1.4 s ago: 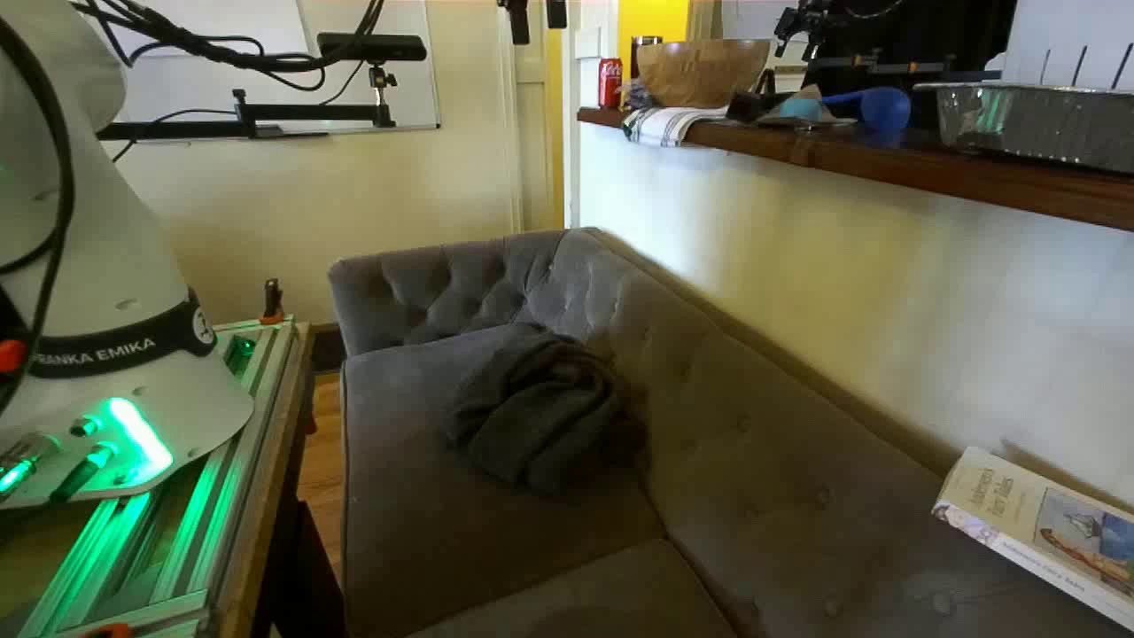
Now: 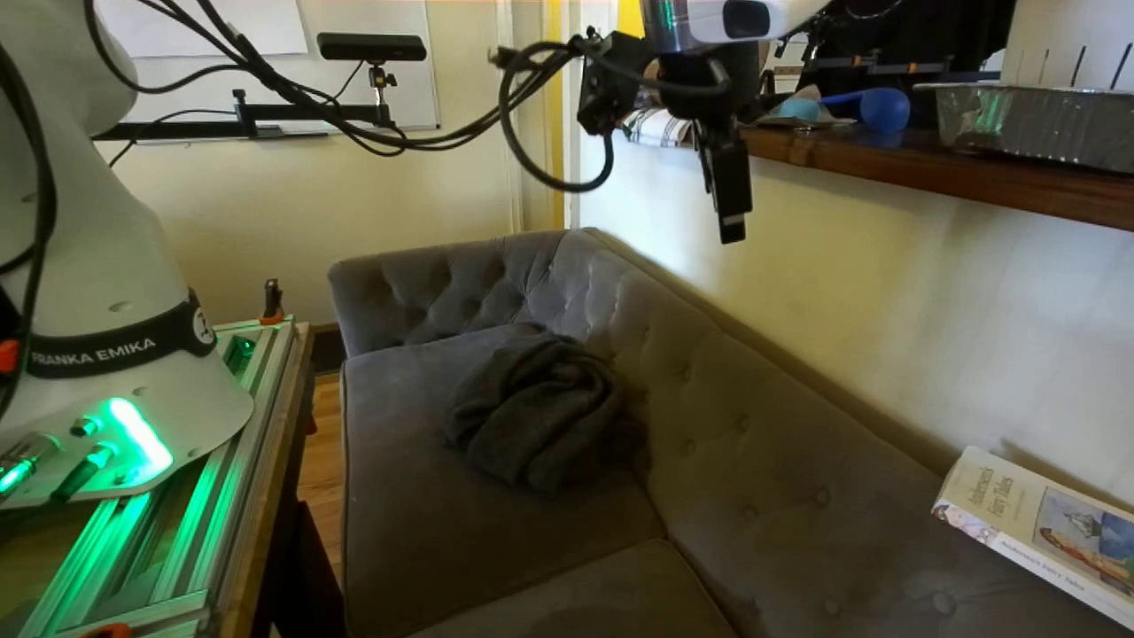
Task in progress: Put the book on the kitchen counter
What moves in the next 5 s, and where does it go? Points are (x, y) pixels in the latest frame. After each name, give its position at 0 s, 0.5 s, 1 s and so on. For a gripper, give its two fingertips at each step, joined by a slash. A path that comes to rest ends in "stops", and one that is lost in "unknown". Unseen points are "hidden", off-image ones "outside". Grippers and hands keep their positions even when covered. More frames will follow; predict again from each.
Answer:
white paperback book: (1056, 533) (1056, 533) (1056, 533) (1056, 533) (1056, 533) (1056, 533) (1056, 533) (1056, 534) (1062, 535) (1067, 509) (980, 467)
gripper: (736, 236)/(720, 190) (768, 256)/(763, 197) (820, 314)/(831, 242) (914, 431)/(962, 350) (933, 506)/(990, 435) (924, 525)/(981, 457) (937, 547)/(1000, 485) (950, 518)/(986, 485) (961, 526)/(990, 502) (1010, 497)/(1029, 481) (898, 431)/(917, 417)

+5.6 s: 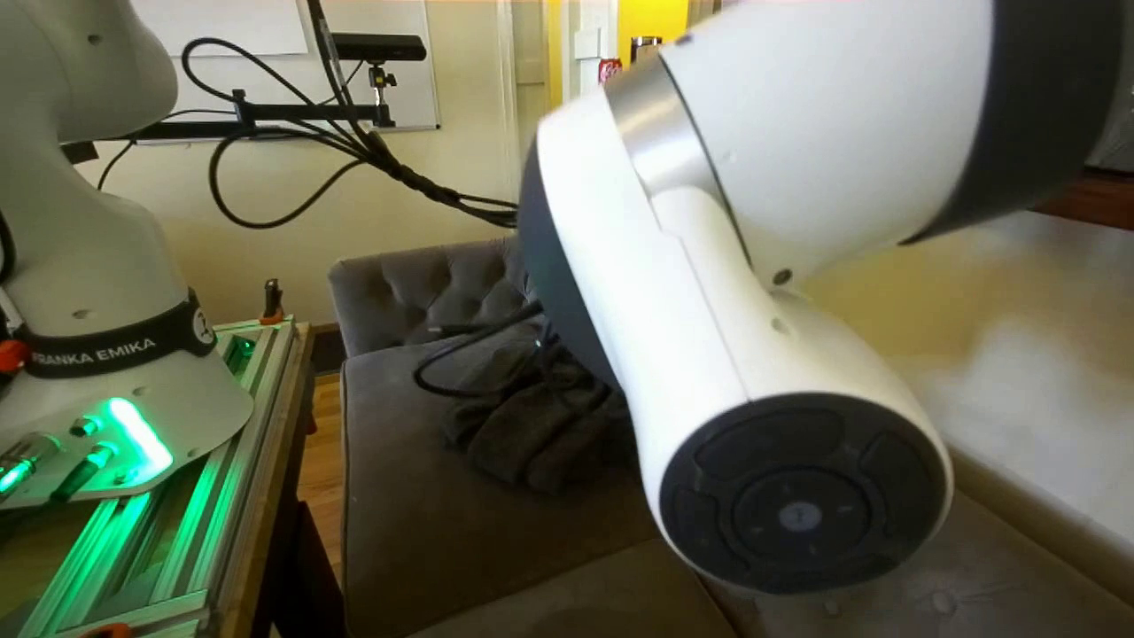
white paperback book: hidden (578, 32) hidden hidden hidden hidden (875, 35) (893, 71) (900, 101) (893, 112) (891, 115)
gripper: (697, 296)/(714, 280) (594, 79)/(608, 54) outside outside outside (767, 16)/outside (802, 43)/(810, 23) (827, 80)/(835, 62) (842, 110)/(851, 93) (840, 125)/(858, 86) (829, 124)/(854, 56)

